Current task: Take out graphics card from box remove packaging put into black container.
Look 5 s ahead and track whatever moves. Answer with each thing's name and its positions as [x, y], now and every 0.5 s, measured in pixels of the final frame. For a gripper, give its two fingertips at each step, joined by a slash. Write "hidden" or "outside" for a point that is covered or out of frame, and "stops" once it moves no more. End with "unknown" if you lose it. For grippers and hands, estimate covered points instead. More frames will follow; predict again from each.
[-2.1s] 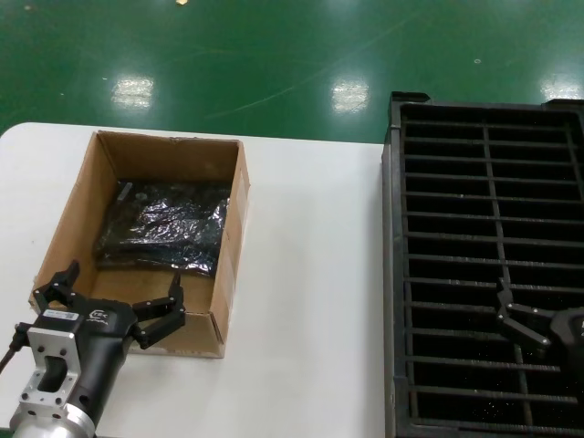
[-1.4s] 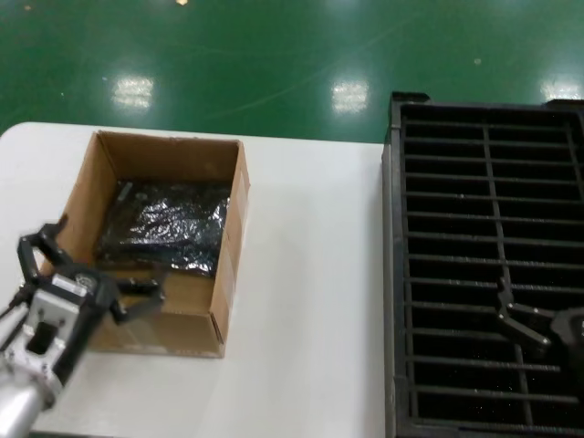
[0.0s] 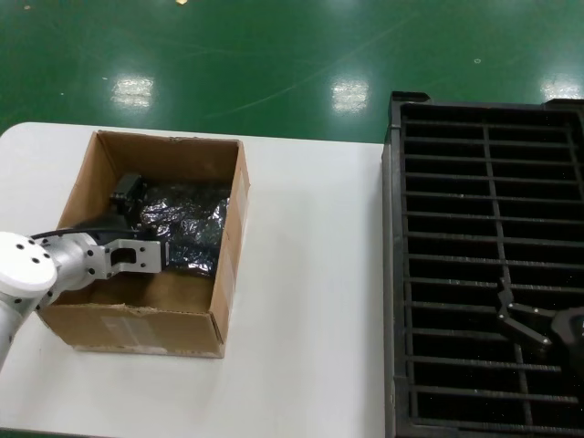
translucent anti-static bag: [164, 227] [164, 228] [161, 195] [157, 159] [154, 124] [191, 140] [252, 233] [254, 238] [251, 236] stops
graphics card with metal bracket: [161, 232] [161, 233] [155, 202] [150, 169] [145, 135] [183, 149] [242, 237] [248, 242] stops
robot's left gripper: [154, 178]/[158, 245] [158, 190]/[162, 236] [157, 198]/[159, 217] [149, 185]/[150, 192] [112, 111]/[112, 116] [149, 101]/[150, 106] [232, 194]/[233, 199] [235, 199]/[235, 204] stops
robot's right gripper: [503, 283]/outside [503, 283]/outside [503, 283]/outside [503, 283]/outside [503, 283]/outside [503, 283]/outside [503, 283]/outside [465, 266]/[565, 247] [392, 231]/[489, 190] [383, 247]/[471, 200] [323, 278]/[382, 230]

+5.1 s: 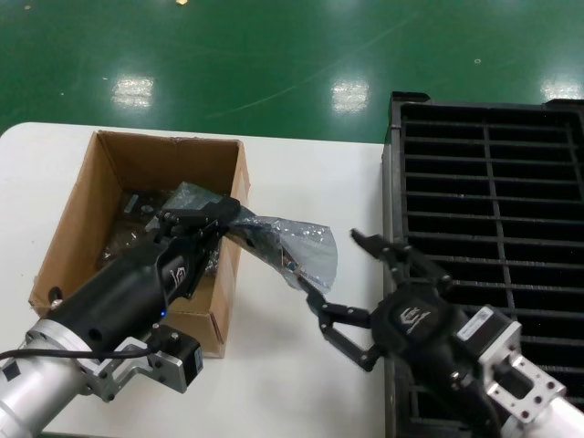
translucent anti-static bag: [248, 234] [248, 234] [248, 234] [248, 234] [246, 235] [243, 234] [237, 229] [244, 229] [248, 228] [255, 214] [258, 203]
graphics card with metal bracket: [250, 242] [250, 242] [250, 242] [250, 242] [248, 242] [243, 241] [232, 236] [235, 235] [255, 234] [310, 230] [396, 219]
robot's right gripper: [309, 285]/[359, 242] [304, 288]/[326, 266] [307, 268]/[313, 262] [297, 259]/[301, 255] [281, 265]/[290, 254] [271, 258]/[293, 237] [269, 245]/[280, 236] [277, 240]/[286, 232] [298, 253]/[307, 244] [355, 240]/[364, 230] [457, 244]/[466, 233]

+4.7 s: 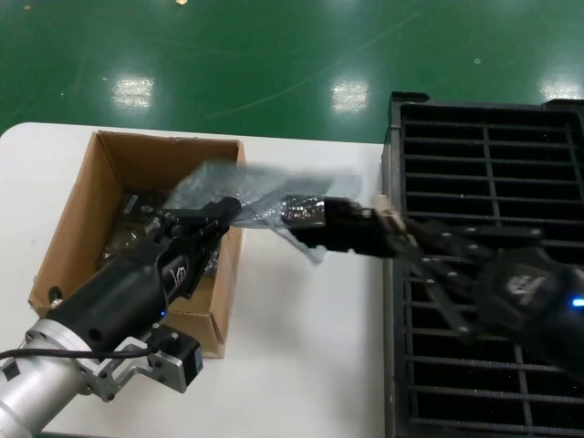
graphics card with metal bracket: [341, 226] [433, 213] [463, 206] [475, 229] [492, 297] [479, 315] [485, 325] [496, 334] [492, 335] [487, 338] [479, 344]
robot's right gripper: [401, 240]/[410, 229] [490, 233]/[499, 221] [517, 214]/[527, 204] [517, 221]/[526, 209] [531, 303]/[533, 288] [511, 306]/[514, 292] [517, 337]/[519, 323] [516, 325]/[516, 311] [514, 329]/[514, 316] [504, 335]/[504, 322] [496, 348]/[495, 321]

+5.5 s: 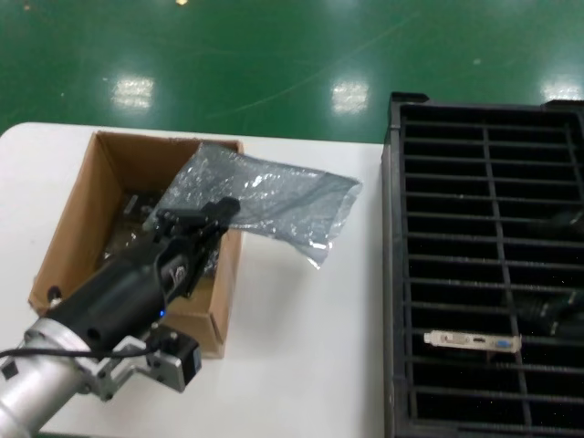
translucent anti-static bag: [255, 198] [275, 202] [293, 208] [295, 227] [298, 246] [311, 268] [318, 281] stops
robot's left gripper: [235, 199]/[235, 204] [243, 199]/[244, 205] [268, 230]/[272, 235] [293, 276]/[297, 278] [284, 250]/[297, 253] [238, 212]/[268, 223] [91, 84]/[165, 140] [113, 104]/[204, 166] [121, 131]/[219, 185] [113, 166]/[214, 206] [94, 213]/[195, 236]
robot's right gripper: [511, 292]/[531, 239] outside outside outside outside outside outside [563, 200]/outside [543, 211]/outside [529, 231]/outside [518, 257]/outside

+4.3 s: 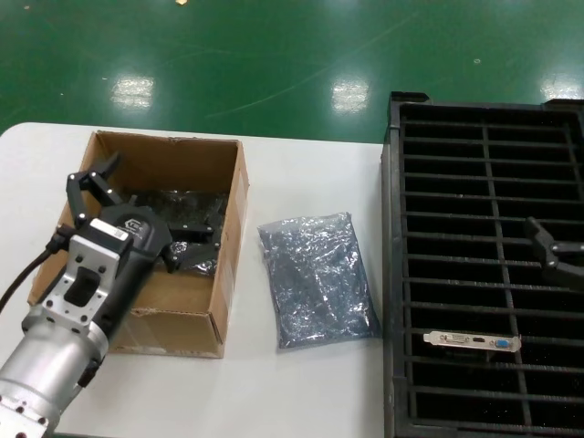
robot's left gripper: [118, 151]/[218, 197] [102, 193]/[203, 223] [81, 248]/[180, 260] [77, 258]/[176, 268] stops
robot's right gripper: [534, 222]/outside [522, 246]/outside [513, 275]/outside [512, 281]/outside stops

